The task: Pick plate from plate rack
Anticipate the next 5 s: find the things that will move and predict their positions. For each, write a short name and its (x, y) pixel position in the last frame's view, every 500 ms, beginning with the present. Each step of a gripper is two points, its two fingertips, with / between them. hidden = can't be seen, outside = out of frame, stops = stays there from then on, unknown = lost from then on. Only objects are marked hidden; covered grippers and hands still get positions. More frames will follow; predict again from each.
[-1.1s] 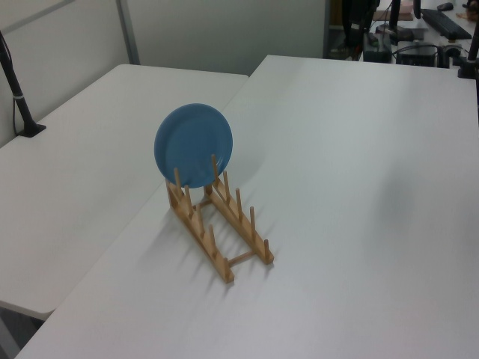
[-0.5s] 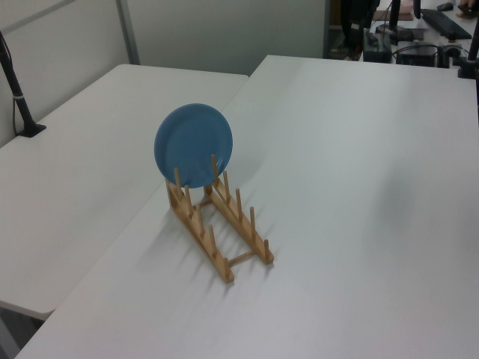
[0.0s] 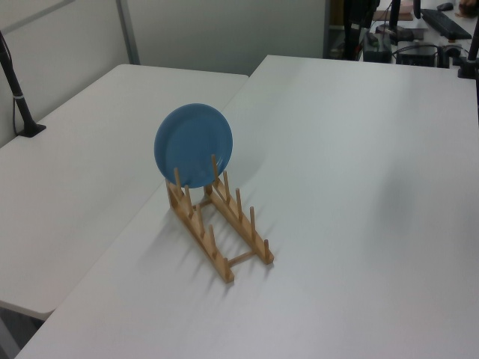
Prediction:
blue plate: (193, 146) (193, 146) (193, 146) (193, 146) (193, 146) (193, 146) (193, 146) (193, 146) (188, 142) (182, 135) (180, 114)
gripper: (365, 28)/(354, 39) (362, 28)/(357, 40) (339, 23)/(339, 37) (295, 32)/(287, 47) (255, 54)/(241, 67) (240, 81)/(223, 96) (230, 92)/(211, 107) (225, 102)/(208, 118) (215, 112)/(211, 116) (213, 113)/(212, 114) (210, 95)/(208, 96)

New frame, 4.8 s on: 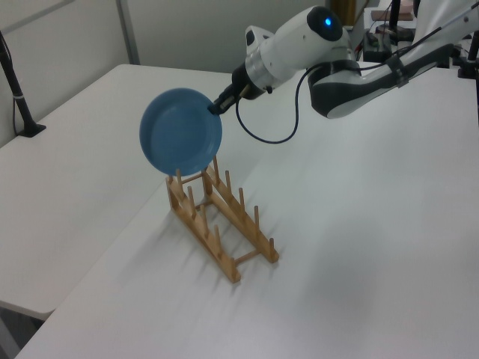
blue plate: (180, 132) (180, 92) (208, 84) (274, 94) (347, 95) (370, 118) (368, 142) (364, 153) stops
gripper: (212, 108)/(210, 110) (210, 73)/(209, 74) (235, 58)/(233, 59) (296, 70)/(295, 71) (353, 67)/(353, 67) (375, 97)/(375, 97) (372, 121)/(372, 122) (369, 136)/(369, 137) (368, 120)/(366, 126) (371, 67)/(359, 76) (388, 40)/(372, 48)

